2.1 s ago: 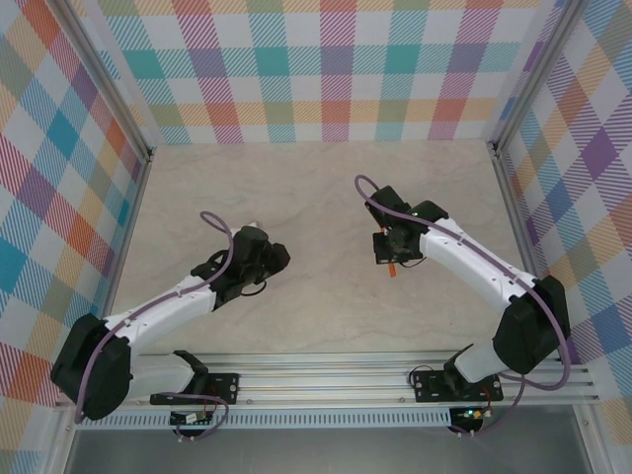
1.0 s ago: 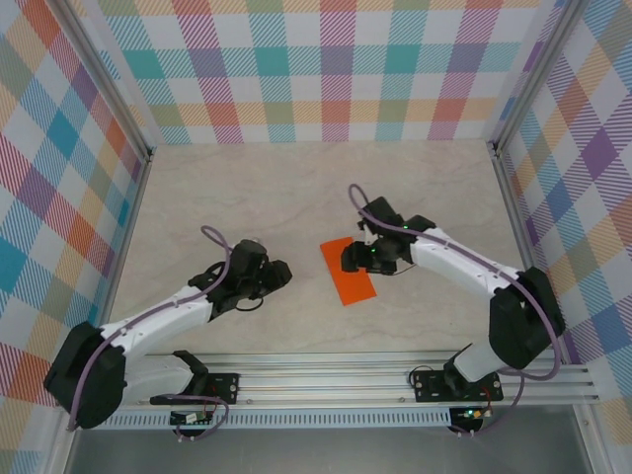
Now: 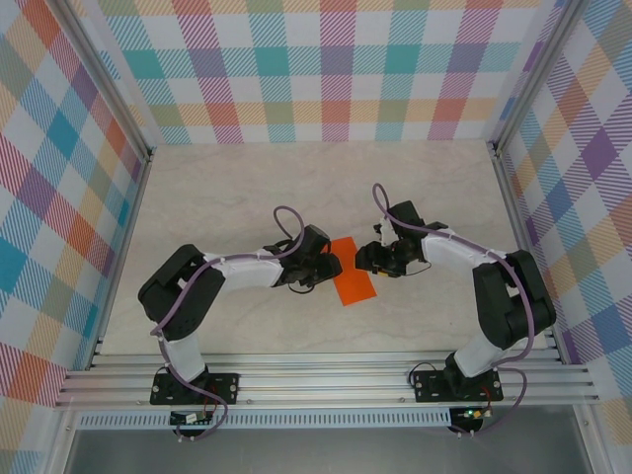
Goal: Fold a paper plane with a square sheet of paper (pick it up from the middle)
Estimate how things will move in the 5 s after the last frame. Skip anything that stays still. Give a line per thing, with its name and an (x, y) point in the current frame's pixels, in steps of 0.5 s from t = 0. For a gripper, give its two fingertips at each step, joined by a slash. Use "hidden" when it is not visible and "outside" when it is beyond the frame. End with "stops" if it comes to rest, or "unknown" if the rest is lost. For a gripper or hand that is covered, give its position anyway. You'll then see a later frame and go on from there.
robot's left gripper: (324, 275)/(337, 270) (330, 271)/(342, 265) (335, 264)/(347, 259) (334, 265)/(340, 263) (336, 273)/(341, 272) (336, 273)/(340, 272) (336, 273)/(340, 272) (336, 274)/(341, 273) (331, 273)/(346, 272) (344, 290)/(362, 299) (347, 292)/(364, 306)
robot's right gripper: (357, 267)/(373, 271) (357, 274)/(371, 278) (361, 283)/(375, 288) (365, 277)/(378, 281) (363, 280)/(377, 285) (362, 282)/(376, 287) (359, 278)/(370, 283) (361, 272)/(367, 275) (363, 271)/(365, 272) stops

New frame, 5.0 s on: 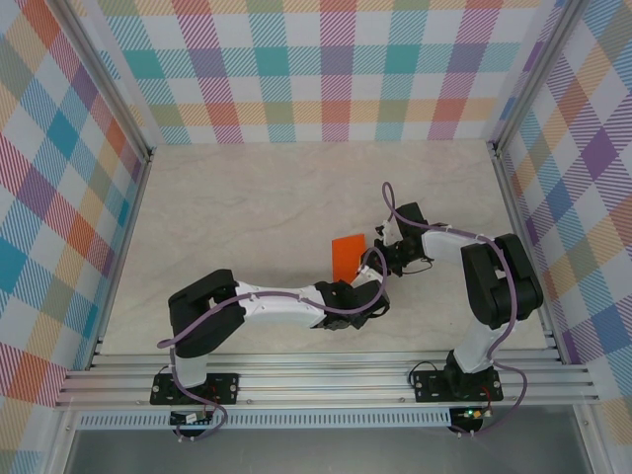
robot's left gripper: (347, 292)/(364, 306) (351, 292)/(355, 294) (350, 288)/(351, 288) (348, 285)/(349, 285) (349, 284)/(350, 284) (351, 281)/(351, 281) stops
robot's right gripper: (359, 269)/(361, 270) (360, 269)/(362, 271) (361, 270)/(367, 273) (365, 257)/(372, 260) (361, 246)/(365, 248) (361, 251)/(365, 251) stops

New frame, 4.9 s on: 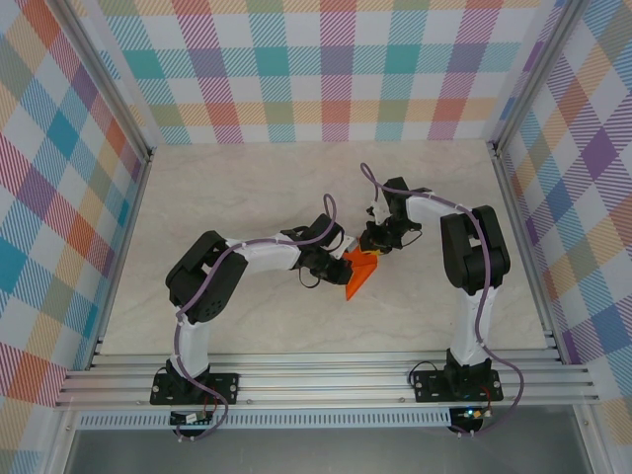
robot's right gripper: (362, 252)/(366, 253) (367, 241)/(373, 243) (366, 266)/(368, 267) (361, 269)/(363, 271) (361, 272)/(363, 274) (367, 268)/(369, 270) (371, 261)/(373, 263) (373, 262)/(375, 264) (364, 270)/(366, 271) (357, 278)/(359, 279) (357, 279)/(359, 281)

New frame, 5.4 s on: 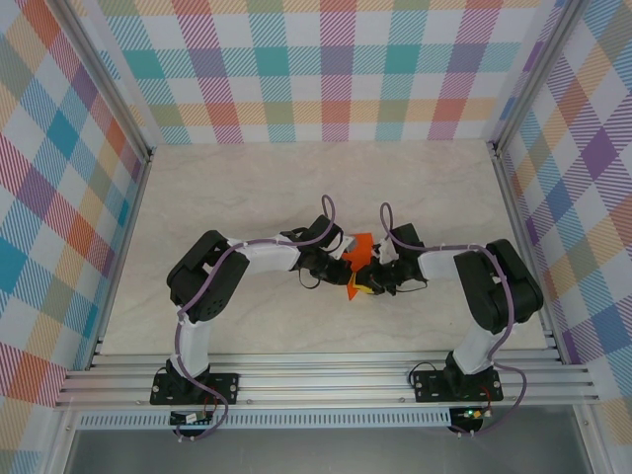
robot's right gripper: (353, 285)/(355, 286) (353, 288)/(356, 290) (349, 292)/(352, 293) (348, 293)/(350, 295) (348, 294)/(350, 296) (346, 299)/(349, 300) (350, 288)/(353, 289) (357, 282)/(360, 284) (356, 279)/(359, 281) (360, 270)/(362, 271) (364, 259)/(367, 261)

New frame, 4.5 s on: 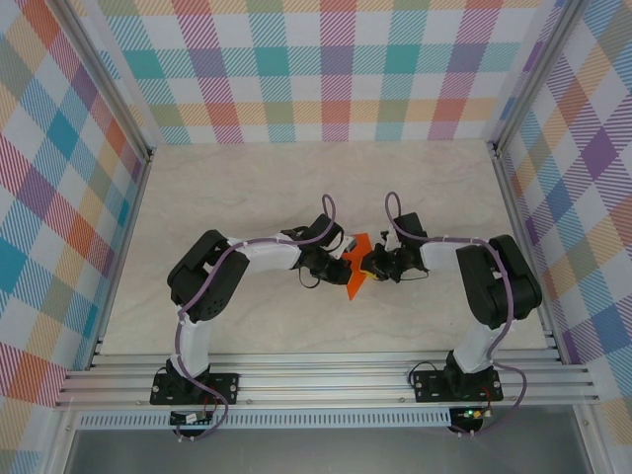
robot's left gripper: (347, 279)/(347, 279) (347, 280)/(347, 280) (344, 277)/(349, 279) (333, 255)/(340, 255) (346, 267)/(348, 267) (344, 269)/(345, 270) (345, 270)/(345, 270) (340, 270)/(349, 271) (346, 282)/(359, 287) (345, 281)/(356, 285) (347, 281)/(353, 284)
robot's right gripper: (360, 270)/(362, 272) (364, 259)/(367, 261) (365, 261)/(367, 263) (364, 257)/(369, 260) (369, 255)/(378, 261) (364, 260)/(375, 267) (361, 262)/(367, 266) stops

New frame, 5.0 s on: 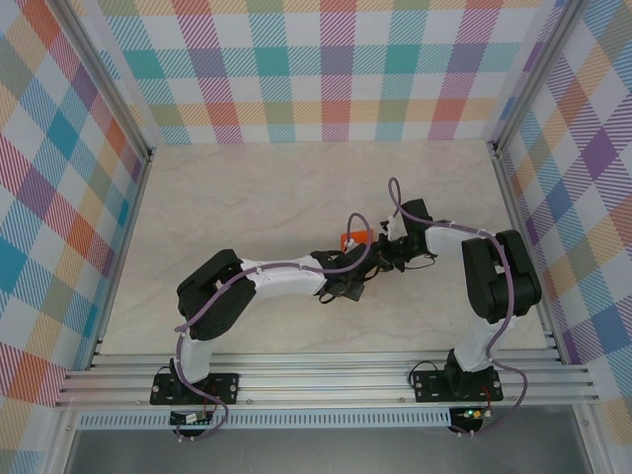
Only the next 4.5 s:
robot's right gripper: (362, 262)/(364, 264) (362, 262)/(364, 263) (362, 260)/(364, 262) (362, 261)/(364, 262) (362, 261)/(364, 262) (361, 260)/(365, 263) (363, 245)/(371, 250) (355, 258)/(358, 261) (344, 257)/(347, 259) (344, 255)/(346, 257)

